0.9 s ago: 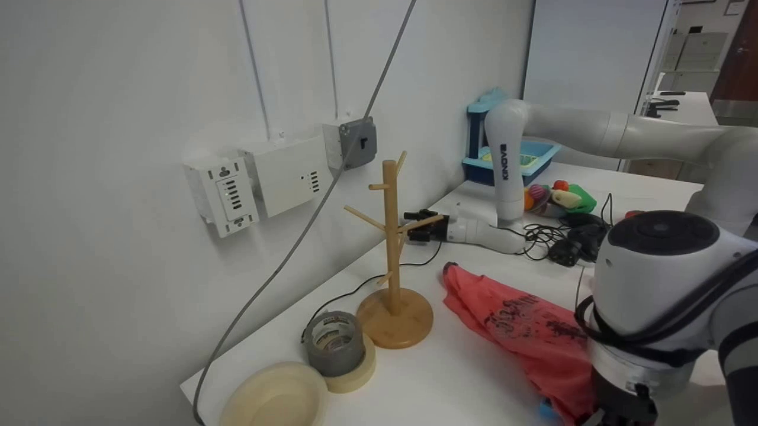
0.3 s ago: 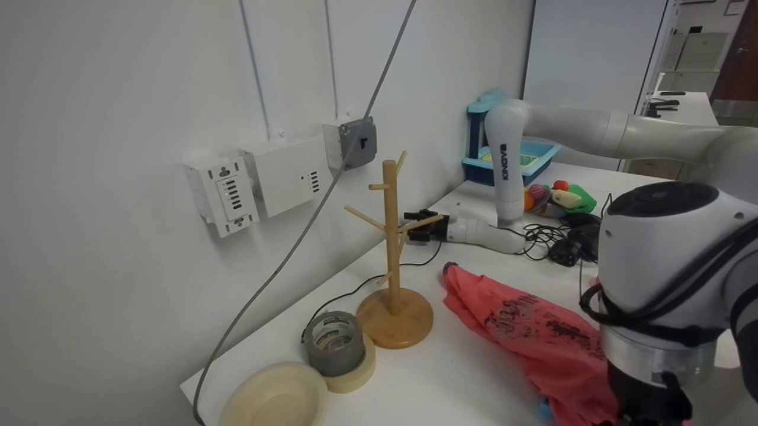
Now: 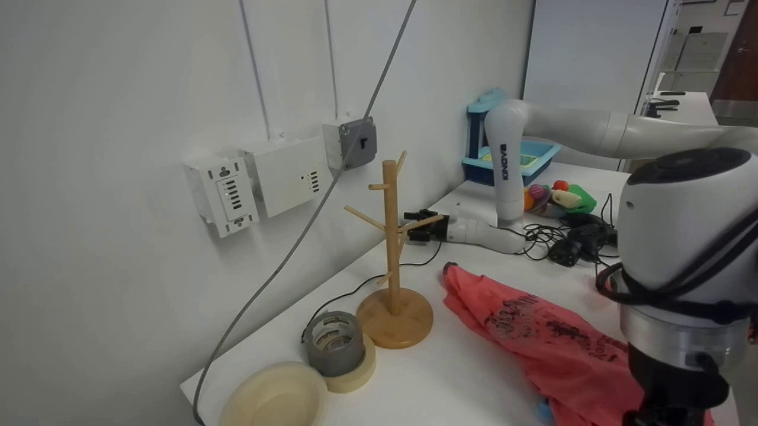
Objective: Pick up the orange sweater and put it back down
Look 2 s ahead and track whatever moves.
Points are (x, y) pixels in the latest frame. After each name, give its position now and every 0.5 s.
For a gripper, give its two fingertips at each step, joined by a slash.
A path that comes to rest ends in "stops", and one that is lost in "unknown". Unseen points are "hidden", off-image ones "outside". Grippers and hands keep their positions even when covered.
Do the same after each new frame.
gripper: (687, 425)/outside (708, 384)/outside (718, 344)/(696, 394) (678, 302)/(662, 347) (680, 301)/(665, 347)

